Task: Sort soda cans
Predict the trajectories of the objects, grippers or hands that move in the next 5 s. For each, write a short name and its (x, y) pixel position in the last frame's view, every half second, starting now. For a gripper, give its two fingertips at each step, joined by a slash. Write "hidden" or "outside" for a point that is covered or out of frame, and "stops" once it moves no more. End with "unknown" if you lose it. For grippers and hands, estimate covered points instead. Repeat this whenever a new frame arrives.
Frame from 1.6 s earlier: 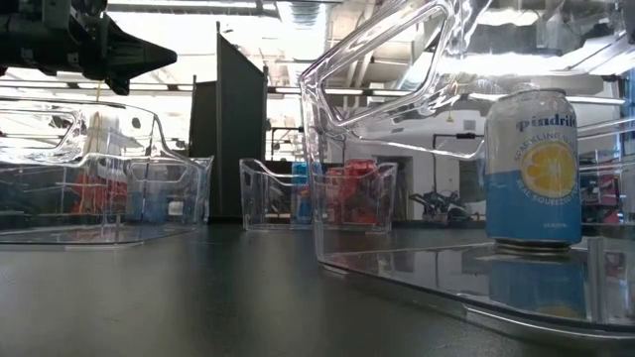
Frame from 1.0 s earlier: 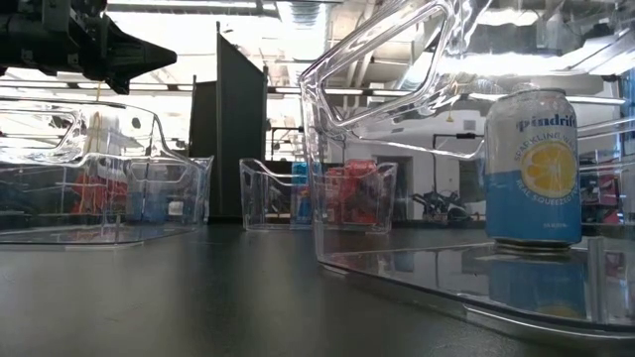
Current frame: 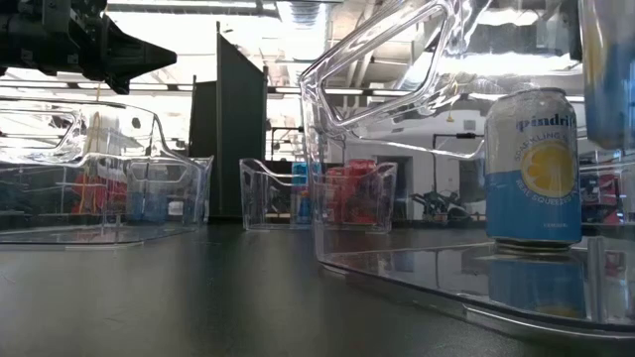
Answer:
white and blue Spindrift can: (611, 67) (613, 97) (614, 127) (611, 132) (609, 154) (614, 165) stops
right gripper: outside outside (631, 97)/(601, 103) (608, 110)/(600, 114) (600, 135)/(600, 134) (607, 148)/(603, 145) (617, 127)/(595, 125) (620, 25)/(561, 54) outside outside outside

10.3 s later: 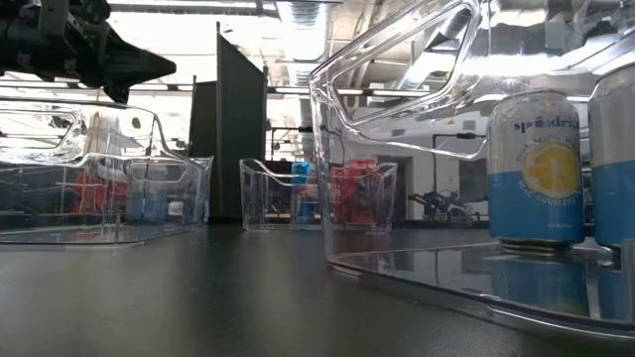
slim blue and silver can: hidden hidden (365, 16) (272, 35) (251, 49) (229, 63) (223, 59) (223, 60) (207, 74) (174, 69) (170, 73)
left gripper: (176, 64)/(176, 69) (177, 42)/(177, 48) (173, 23)/(179, 40) (165, 14)/(179, 41) (189, 35)/(191, 55) (212, 56)/(203, 69) (233, 69)/(235, 85) (233, 75)/(234, 86) (218, 96)/(218, 103) (190, 87)/(190, 95) (187, 93)/(188, 100)
right gripper: outside outside outside (261, 12)/(278, 28) (236, 30)/(253, 44) (210, 48)/(228, 60) (203, 42)/(222, 55) (203, 46)/(226, 57) outside outside (189, 6)/(198, 11)

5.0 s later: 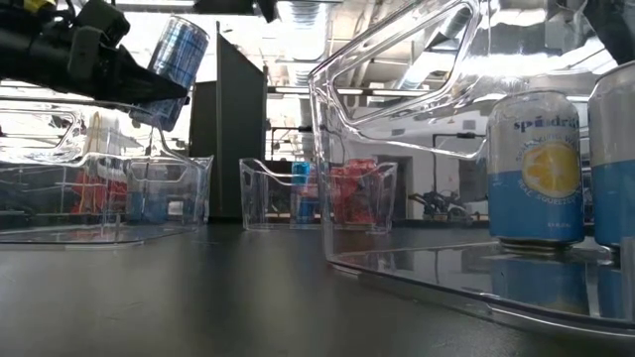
slim blue and silver can: (170, 73) (172, 90) (174, 84) (172, 93) (169, 102) (168, 111) (166, 119) (166, 116) (167, 148) (167, 174) (167, 176)
left gripper: (187, 93)/(188, 100) (186, 109)/(187, 116) (189, 101)/(189, 109) (188, 112)/(187, 119) (187, 122)/(185, 129) (185, 133)/(183, 138) (183, 143)/(181, 147) (183, 141)/(181, 146) (188, 126)/(183, 130) (191, 114)/(185, 118) (193, 106)/(189, 110)
right gripper: (189, 6)/(198, 11) (189, 17)/(193, 23) (187, 20)/(192, 26) (179, 32)/(184, 37) (172, 45)/(177, 49) (165, 56)/(170, 59) (165, 63)/(170, 67) (166, 61)/(171, 64) (172, 85)/(177, 89) (175, 103)/(180, 107) (178, 93)/(183, 97)

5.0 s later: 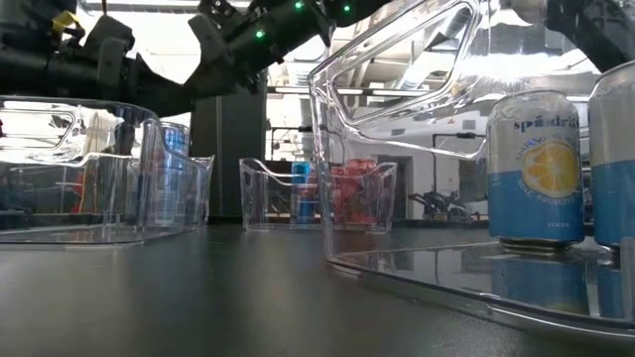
left gripper: (193, 106)/(189, 110) (194, 82)/(192, 93) (195, 65)/(195, 79) (195, 53)/(197, 72) (197, 52)/(200, 71) (202, 49)/(203, 69) (205, 39)/(204, 59) (207, 28)/(203, 49) (207, 24)/(202, 45) (208, 28)/(203, 48) (208, 32)/(204, 52)

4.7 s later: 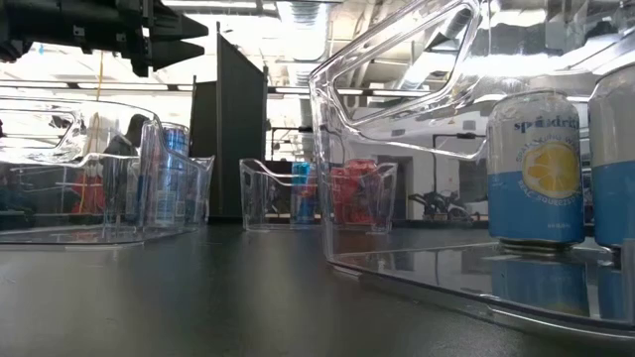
red soda can: hidden hidden hidden hidden hidden hidden hidden hidden (394, 55) (343, 123) (350, 143)
right gripper: outside outside outside outside outside outside outside outside (385, 36)/(413, 48) (329, 109)/(359, 115) (334, 130)/(367, 134)

